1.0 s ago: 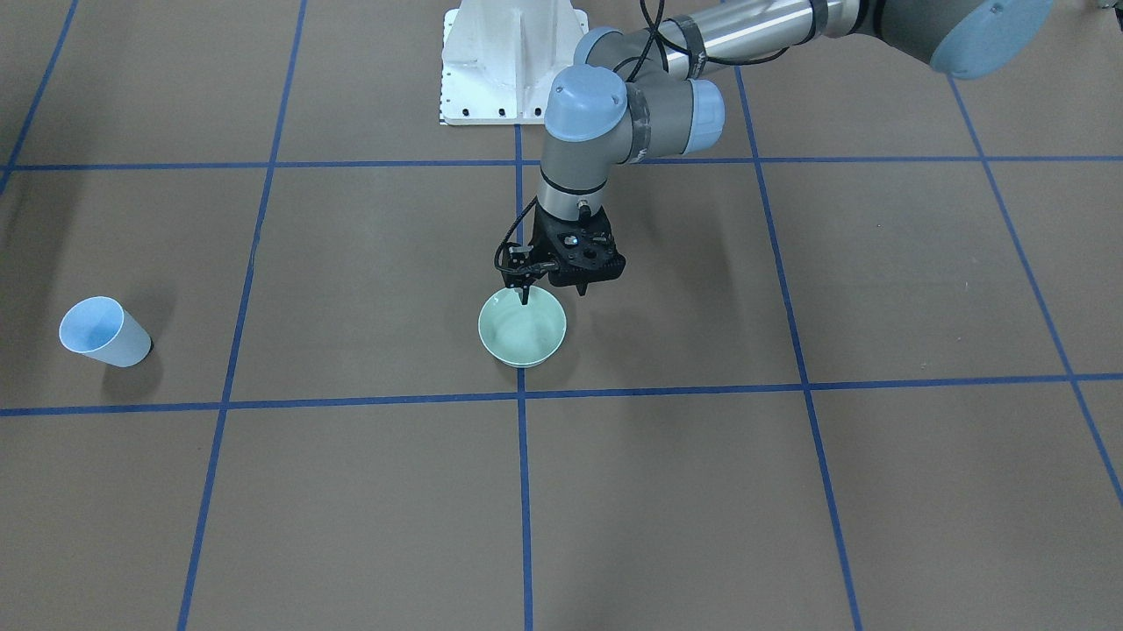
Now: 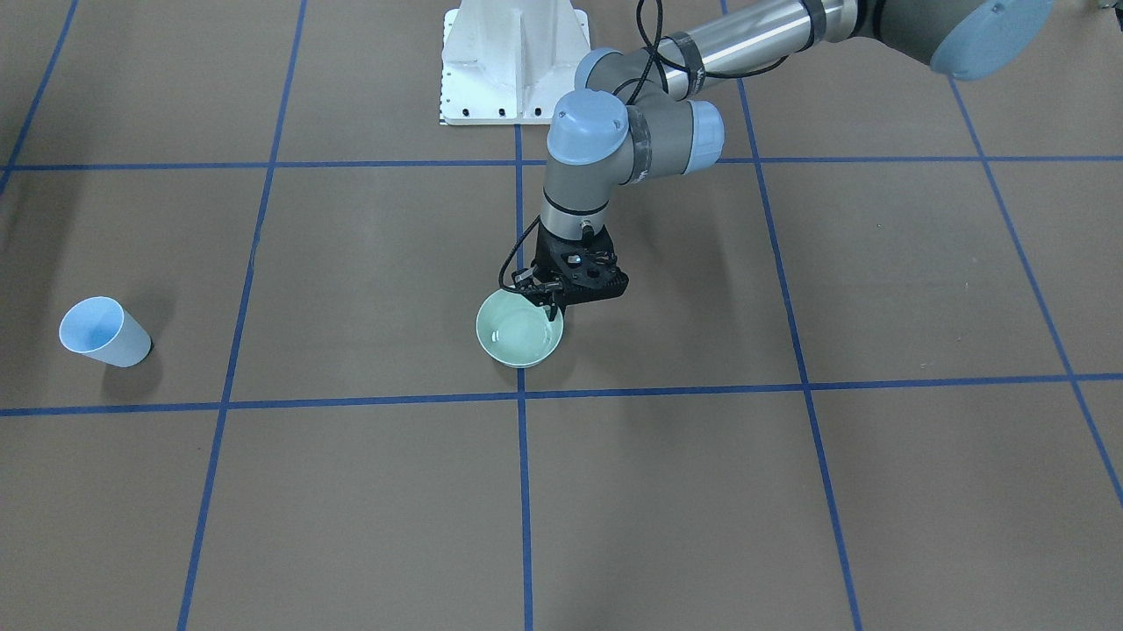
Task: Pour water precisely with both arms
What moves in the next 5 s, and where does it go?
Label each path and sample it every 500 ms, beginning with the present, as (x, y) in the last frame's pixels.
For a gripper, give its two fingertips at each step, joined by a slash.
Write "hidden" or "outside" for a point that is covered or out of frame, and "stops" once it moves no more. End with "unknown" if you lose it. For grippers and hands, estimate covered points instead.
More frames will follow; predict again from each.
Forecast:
pale green bowl: (519, 328) (562, 322) (669, 319) (766, 314) (861, 307) (898, 306) stops
robot's left gripper: (562, 318)/(548, 320) (556, 325)/(555, 326) (683, 328)/(682, 328) (855, 315)/(853, 315) (929, 310)/(928, 310) (948, 324)/(927, 318) (1012, 327)/(954, 312) outside/(1062, 308) outside outside outside

